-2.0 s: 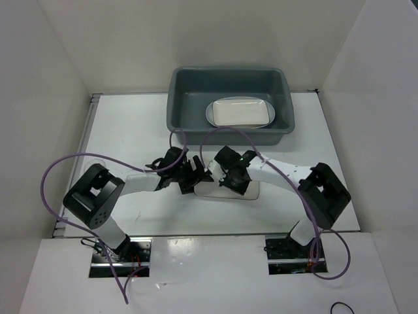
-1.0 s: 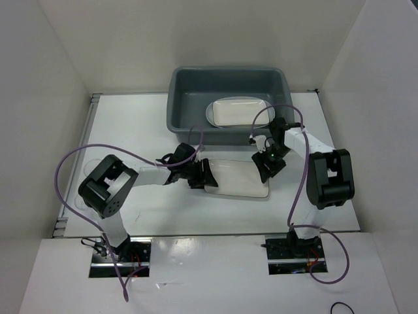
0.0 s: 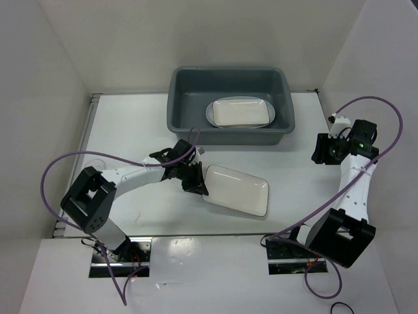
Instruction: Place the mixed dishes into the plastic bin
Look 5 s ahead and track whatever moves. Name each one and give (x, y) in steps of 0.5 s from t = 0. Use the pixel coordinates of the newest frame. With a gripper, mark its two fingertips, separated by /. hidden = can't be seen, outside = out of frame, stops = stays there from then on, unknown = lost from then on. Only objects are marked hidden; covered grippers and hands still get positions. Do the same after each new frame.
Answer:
white rectangular plate: (236, 190) (238, 179) (249, 144) (250, 117) (253, 98) (245, 112) (238, 108) (238, 106) (240, 110) stops
robot's left gripper: (208, 193)/(208, 193) (208, 185)/(208, 185) (218, 148)/(218, 148) (219, 121)/(219, 121) (226, 106)/(226, 106) (220, 122)/(220, 122) (215, 118)/(215, 118) (216, 117)/(216, 117) (215, 116)/(222, 109) (186, 69)/(202, 60) (112, 148)/(132, 137)
robot's right gripper: (312, 158)/(323, 158) (311, 161)/(321, 162) (315, 162)/(328, 164) (308, 162)/(330, 164) (309, 164)/(332, 167) (308, 165)/(330, 167) stops

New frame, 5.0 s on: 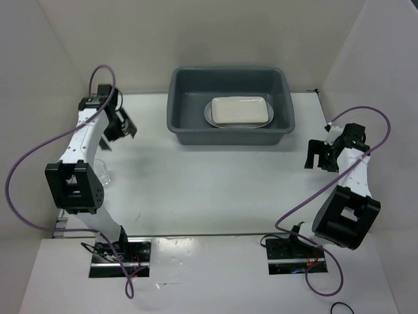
clear plastic cup: (97, 172) (97, 172) (100, 164) (114, 128) (167, 100) (188, 120) (188, 121) hidden (188, 121) stops
robot's left gripper: (112, 148)/(132, 137) (99, 163)/(118, 150) (109, 161)/(109, 161) (117, 118)/(117, 118) (174, 77)/(174, 77) (195, 118)/(195, 118) (191, 121)/(198, 122) (185, 102)/(209, 104) (99, 191)/(117, 175) (93, 193)/(106, 174) (95, 196)/(106, 178)

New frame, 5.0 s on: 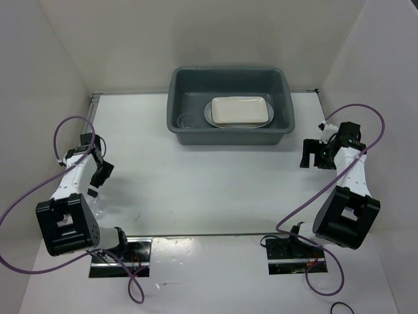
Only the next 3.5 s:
clear plastic cup: (89, 203) (105, 162) (133, 120) (182, 91) (187, 103) (189, 109) stops
robot's left gripper: (94, 196)/(106, 178) (103, 186)/(103, 185) (142, 82)/(143, 81) (189, 91)/(190, 91) (194, 103)/(194, 103) (184, 106)/(195, 105) (169, 83)/(190, 79) (134, 92)/(155, 84)

